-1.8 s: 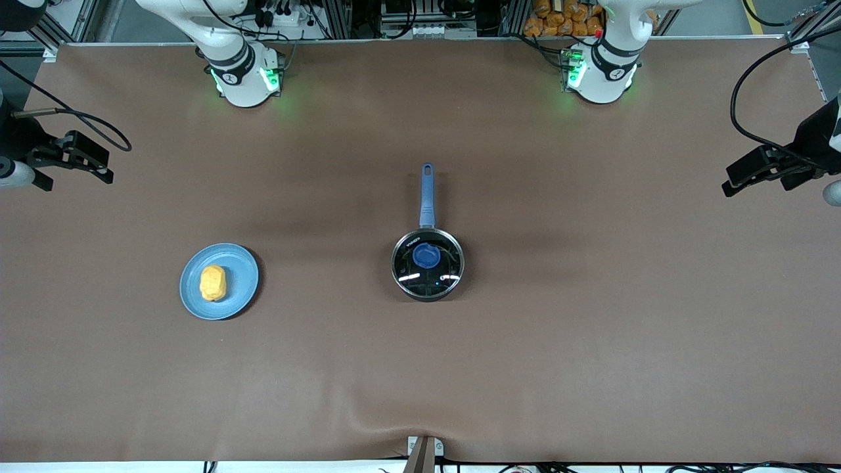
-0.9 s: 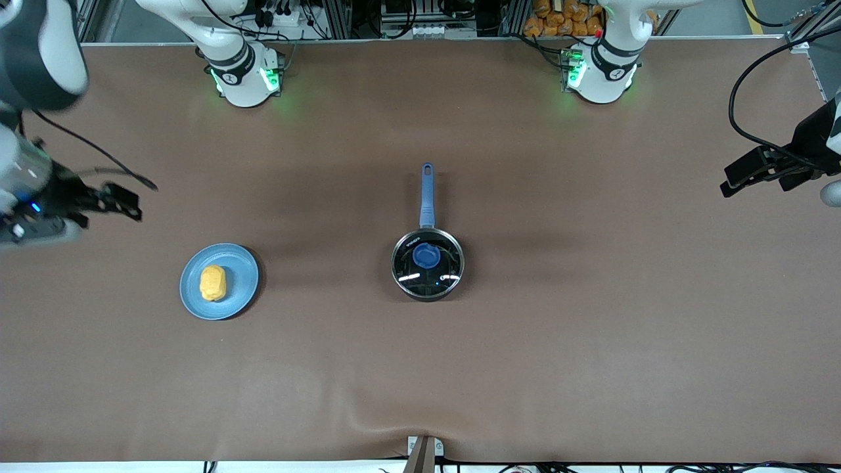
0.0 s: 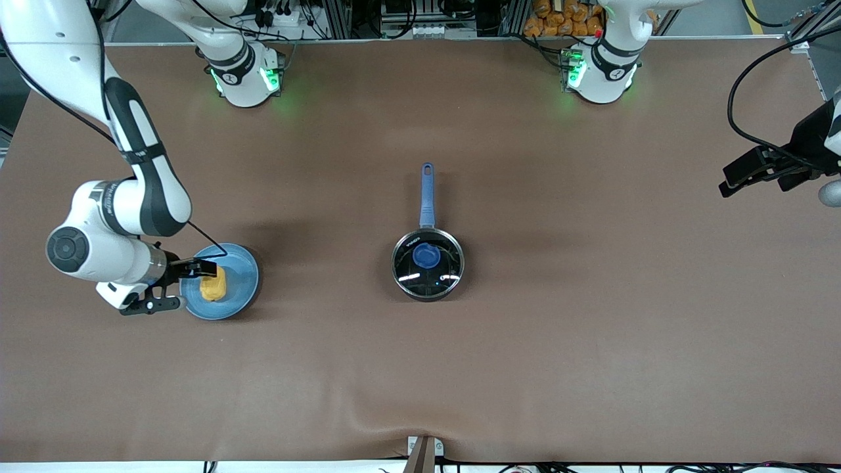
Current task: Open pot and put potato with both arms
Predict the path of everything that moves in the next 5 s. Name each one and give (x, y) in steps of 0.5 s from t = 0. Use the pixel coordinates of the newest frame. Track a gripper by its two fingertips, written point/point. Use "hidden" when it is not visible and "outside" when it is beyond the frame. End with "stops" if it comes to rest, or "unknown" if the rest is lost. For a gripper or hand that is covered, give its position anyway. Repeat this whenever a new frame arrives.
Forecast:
yellow potato: (213, 282) (213, 284) (213, 285) (213, 286) (214, 286) (220, 285) (244, 276) (278, 263) (308, 250) (342, 249) (381, 251)
glass lid with blue knob: (427, 263) (427, 263) (427, 263) (427, 263) (427, 263) (427, 263) (427, 263) (427, 263) (430, 261) (456, 258) (494, 255)
robot's left gripper: (724, 193)/(778, 186) (722, 193)/(776, 187) (711, 192)/(765, 186) (579, 204)/(626, 195) (471, 225)/(514, 218) (426, 239)/(466, 231) (410, 252)/(447, 244) (409, 261)/(445, 253) (413, 264)/(437, 258) (413, 264)/(437, 257) (460, 266)/(485, 259)
robot's right gripper: (177, 278)/(212, 273) (190, 284)/(223, 280) (194, 285)/(226, 280) (202, 285)/(223, 282) (204, 286)/(225, 283) (210, 286)/(231, 282) (232, 275)/(254, 273) (269, 259)/(292, 259) (299, 246)/(322, 247) (328, 239)/(351, 239) (367, 234)/(391, 234)

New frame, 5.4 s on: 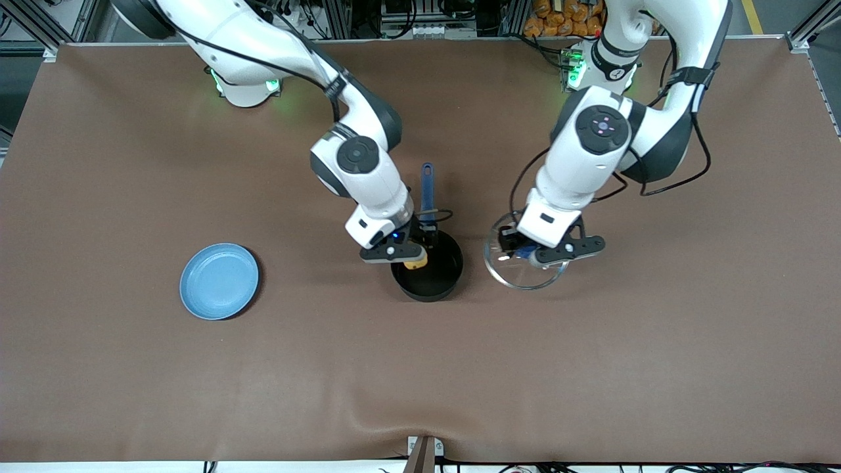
yellow potato: (415, 254) (421, 261) (426, 269) stops
glass lid with blue knob: (527, 252) (554, 257) (581, 262) (590, 265) stops
robot's left gripper: (509, 254)/(534, 249) (564, 247)/(587, 246) (574, 258)/(596, 258) (582, 269)/(603, 270) (577, 269)/(605, 270) (577, 269)/(612, 271) (615, 224)/(656, 227) (666, 174)/(716, 175) (732, 153)/(787, 150) (733, 149)/(789, 146) (701, 143)/(758, 146)
robot's right gripper: (404, 251)/(427, 250) (413, 270)/(435, 268) (416, 272)/(437, 269) (411, 274)/(444, 270) (397, 264)/(435, 261) (299, 250)/(346, 250) (172, 252)/(223, 251) (82, 236)/(136, 231) (40, 224)/(93, 218) (40, 220)/(95, 214) (37, 218)/(92, 213)

